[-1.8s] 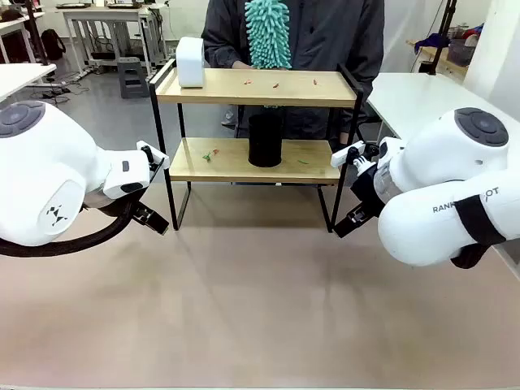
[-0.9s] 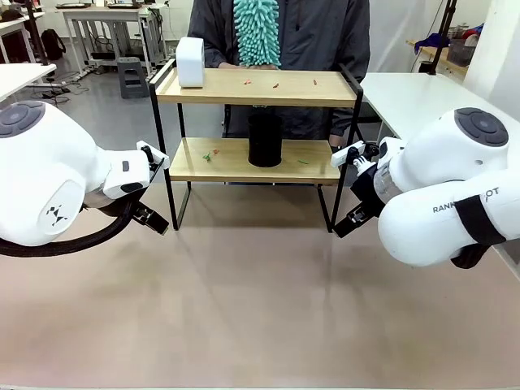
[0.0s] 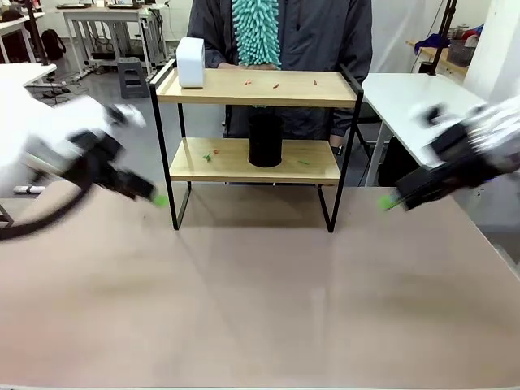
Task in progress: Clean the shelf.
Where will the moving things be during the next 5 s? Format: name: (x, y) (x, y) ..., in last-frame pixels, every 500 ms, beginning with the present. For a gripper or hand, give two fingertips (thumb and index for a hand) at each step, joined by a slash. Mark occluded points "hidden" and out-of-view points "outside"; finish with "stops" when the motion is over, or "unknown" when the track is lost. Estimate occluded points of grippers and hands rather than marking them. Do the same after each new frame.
teal microfiber duster: (255, 22) (245, 21) (180, 55) (126, 84) (116, 90) (113, 88) (113, 89) (115, 89) (115, 89) (113, 87) (103, 90)
hand on the left: (248, 67)/(275, 67) (240, 66)/(266, 65) (197, 66)/(203, 65) (162, 67)/(151, 65) (158, 69)/(145, 66) (157, 67)/(144, 65) (157, 68)/(143, 66) (158, 68)/(144, 67) (156, 75)/(140, 65) (151, 90)/(129, 62) (151, 108)/(126, 69)
robot's left gripper: (157, 196)/(134, 191) outside outside outside outside (19, 80)/(22, 124) (102, 82)/(100, 122) (110, 83)/(111, 115) (112, 87)/(112, 110) (113, 96)/(114, 102) (87, 84)/(87, 90)
robot's right gripper: (417, 205)/(395, 200) outside outside outside stops

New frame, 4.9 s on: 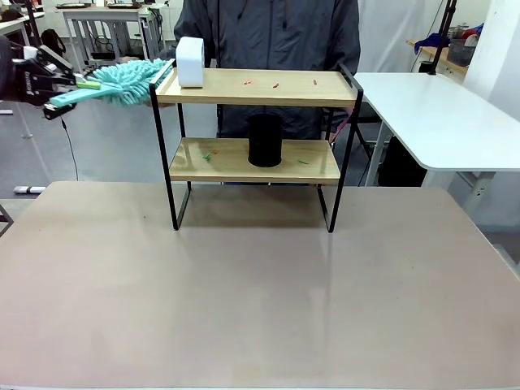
teal microfiber duster: (112, 85) (66, 109) (19, 132) (8, 128) (8, 128) (8, 129) (16, 161) (84, 175) (151, 189) (154, 186) (167, 170)
black cylindrical cup: (265, 141) (265, 141) (265, 141) (265, 141) (265, 141) (268, 107) (261, 16) (262, 17) (262, 18) (272, 16) (290, 12)
hand on the left: (147, 103)/(120, 60) (167, 125)/(150, 106) (188, 147)/(180, 152) (193, 146)/(189, 158) (208, 167)/(206, 184) (208, 167)/(208, 184) (198, 169)/(200, 184) (197, 169)/(197, 183) (195, 169)/(195, 182) (206, 167)/(205, 182) (226, 165)/(224, 182)
hand on the right: (322, 158)/(323, 173) (316, 158)/(315, 172) (310, 158)/(307, 171) (304, 144)/(300, 156) (258, 112)/(285, 130) (263, 102)/(276, 108) (257, 4)/(266, 2) (258, 5)/(267, 4) (260, 7)/(269, 5) (271, 3)/(279, 2) (290, 2)/(298, 1)
robot's left gripper: (103, 89)/(103, 95) outside outside outside outside outside outside outside (111, 208)/(110, 207) (113, 206)/(113, 205) (138, 190)/(135, 190)

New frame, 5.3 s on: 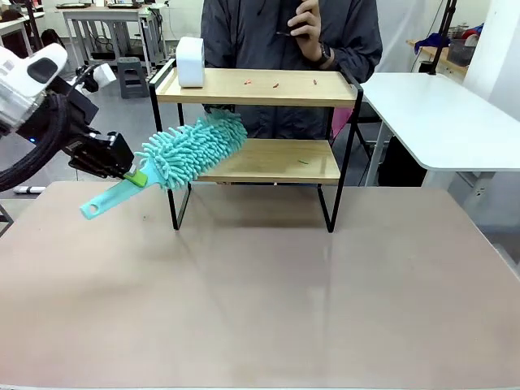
teal microfiber duster: (169, 165) (173, 157) (180, 160) (193, 165) (233, 165) (258, 166) (252, 177) (207, 189) (145, 148) (9, 70) (0, 82)
black cylindrical cup: (292, 11) (293, 11) (293, 12) (293, 13) (293, 13) (296, 14) (297, 14) (297, 14) (296, 14) (294, 15) (283, 47)
bent green paper scrap: hidden (207, 157) hidden hidden hidden hidden hidden (283, 250) stops
small orange paper scrap: hidden (215, 151) hidden hidden hidden hidden hidden (297, 263) stops
thin green paper scrap: (302, 162) (302, 162) (302, 162) (302, 162) (302, 162) (309, 164) hidden (302, 242) stops
hand on the right: (292, 2)/(301, 0) (293, 2)/(301, 0) (293, 2)/(301, 0) (293, 2)/(302, 0) (293, 2)/(302, 0) (296, 2)/(305, 1) (297, 2)/(307, 1) (297, 2)/(307, 1) (296, 3)/(306, 1) (294, 4)/(303, 2) (283, 34)/(292, 35)
robot's left gripper: (147, 185)/(143, 186) (158, 174)/(153, 175) (164, 182)/(159, 183) (178, 186)/(173, 187) (219, 184)/(214, 184) (244, 186)/(239, 186) (236, 194)/(232, 193) (154, 207)/(154, 205) (96, 164)/(98, 164) outside outside

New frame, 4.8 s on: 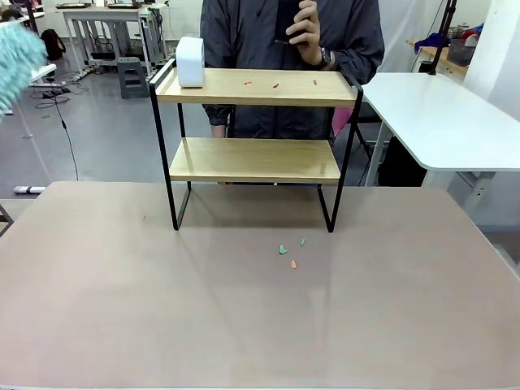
teal microfiber duster: (0, 73) (0, 95) (0, 106) (0, 108) (0, 83) (11, 36) (113, 42) (167, 67) (195, 75) (235, 83) (258, 82)
black cylindrical cup: (291, 18) (272, 90) (260, 127) (258, 132) stops
white rounded box: (190, 63) (190, 63) (190, 63) (192, 61) (222, 39) (256, 12) (249, 18) (247, 14) (256, 7) (274, 7) (286, 7)
hand on the left: (227, 166)/(223, 184) (225, 164)/(222, 183) (208, 139)/(201, 147) (205, 82)/(180, 73) (225, 38)/(213, 26) (243, 17)/(261, 8) (240, 23)/(258, 13) (238, 16)/(256, 7) (247, 8)/(266, 0) (265, 6)/(285, 0) (276, 5)/(297, 0)
hand on the right: (290, 6)/(299, 4) (273, 76)/(282, 81) (268, 106)/(279, 112) (309, 138)/(316, 149) (333, 159)/(336, 173) (329, 160)/(331, 174) (325, 159)/(325, 174) (324, 159)/(325, 173) (329, 159)/(330, 174) (334, 161)/(337, 176) (337, 164)/(341, 181)
robot's left gripper: outside outside outside outside outside outside (146, 67)/(141, 73) (141, 66)/(136, 71) (193, 94)/(188, 98) (235, 93)/(229, 97) (264, 93)/(258, 96)

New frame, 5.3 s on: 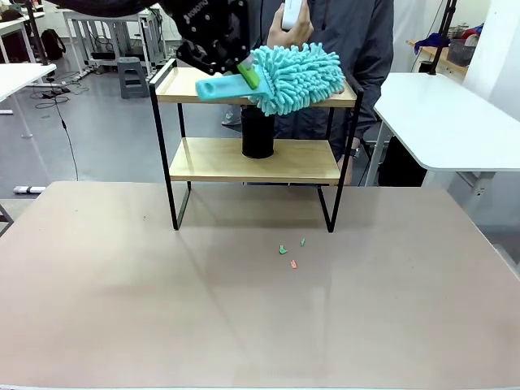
teal microfiber duster: (271, 81) (222, 83) (172, 88) (56, 49) (16, 97) (38, 154) (36, 148) (34, 143) (59, 85) (134, 27) (206, 80)
white rounded box: (292, 7) (296, 9) (295, 7) (288, 7) (281, 6) (255, 15) (214, 45) (188, 63) stops
pointed orange paper scrap: hidden (344, 243) (344, 283) stops
hand on the left: (283, 4)/(305, 0) (287, 5)/(309, 2) (285, 4)/(308, 0) (279, 4)/(300, 0) (271, 4)/(293, 0) (251, 16)/(260, 10) (224, 44)/(198, 35) (229, 64)/(194, 62) (254, 137)/(250, 154) (245, 166)/(242, 184) (252, 167)/(249, 184)
robot's left gripper: (258, 87)/(252, 91) (186, 84)/(182, 88) (137, 92)/(135, 96) outside outside (46, 176)/(41, 179) (23, 164)/(19, 167) (28, 165)/(23, 168) (42, 81)/(39, 84) (143, 87)/(143, 89) (138, 89)/(138, 92)
robot's right gripper: outside outside outside outside outside outside outside outside outside (497, 19)/outside outside

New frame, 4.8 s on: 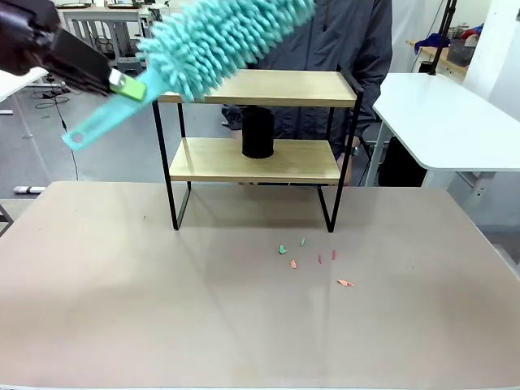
teal microfiber duster: (191, 58) (228, 111) (264, 131) (289, 147) (289, 159) (288, 159) (290, 157) (290, 157) (299, 156) (328, 99) (353, 42)
robot's left gripper: (142, 88)/(142, 90) (166, 148)/(168, 150) (181, 152)/(184, 154) (198, 162)/(201, 165) (184, 165)/(188, 168) (184, 166)/(188, 169) (186, 164)/(189, 166) (186, 163)/(189, 166) (192, 123)/(205, 140) outside/(116, 33) outside
robot's right gripper: outside (478, 3)/outside (377, 61)/outside (372, 137)/(385, 79) (396, 165)/(421, 115) (397, 160)/(407, 138) (407, 163)/(410, 158) (408, 166)/(412, 158) (412, 164)/(416, 156) (425, 154)/(430, 145) outside

